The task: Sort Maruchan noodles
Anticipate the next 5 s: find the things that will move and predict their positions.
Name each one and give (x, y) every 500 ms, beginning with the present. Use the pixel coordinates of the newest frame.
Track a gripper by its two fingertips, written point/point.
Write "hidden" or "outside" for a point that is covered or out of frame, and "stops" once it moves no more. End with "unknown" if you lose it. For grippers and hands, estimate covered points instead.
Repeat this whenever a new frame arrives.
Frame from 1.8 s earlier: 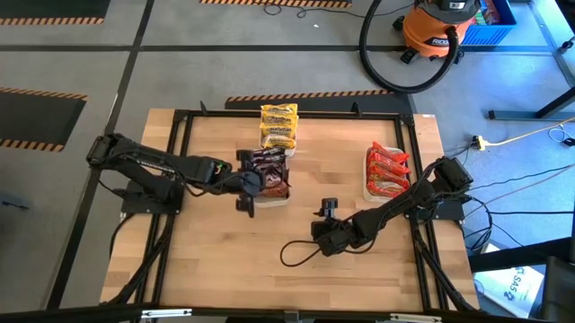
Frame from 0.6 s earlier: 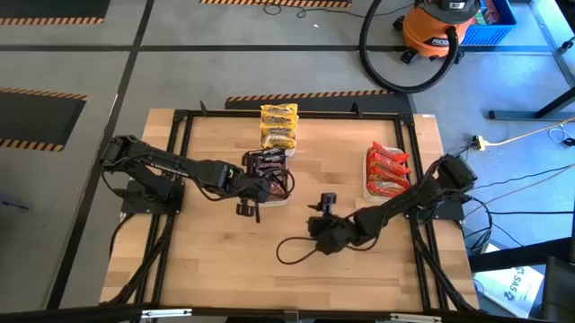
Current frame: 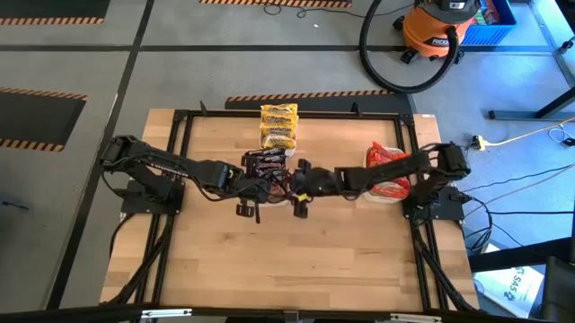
robot's left gripper: (260, 185)/(260, 185) (261, 185)/(261, 185) (261, 189)/(261, 189) (262, 195)/(262, 195) (264, 197)/(264, 197) (265, 197)/(265, 197) (265, 196)/(265, 199) (263, 192)/(263, 199) (258, 188)/(258, 195) stops
robot's right gripper: (280, 196)/(282, 182) (278, 193)/(278, 190) (279, 194)/(279, 193) (281, 194)/(281, 194) (275, 193)/(275, 193) (273, 198)/(273, 198) (275, 200)/(275, 200) (278, 199)/(278, 199) (273, 193)/(273, 193) (276, 196)/(276, 196) (278, 194)/(278, 194)

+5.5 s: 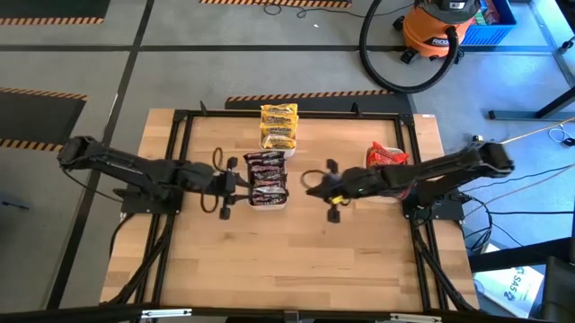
robot's left gripper: (257, 189)/(256, 196) (250, 182)/(249, 184) (241, 182)/(241, 182) (233, 183)/(233, 184) (228, 184)/(228, 184) (226, 187)/(226, 188) (227, 179)/(227, 180) stops
robot's right gripper: (304, 195)/(304, 195) (331, 185)/(331, 185) (349, 182)/(349, 182) (355, 181)/(355, 181) (357, 184)/(357, 184) stops

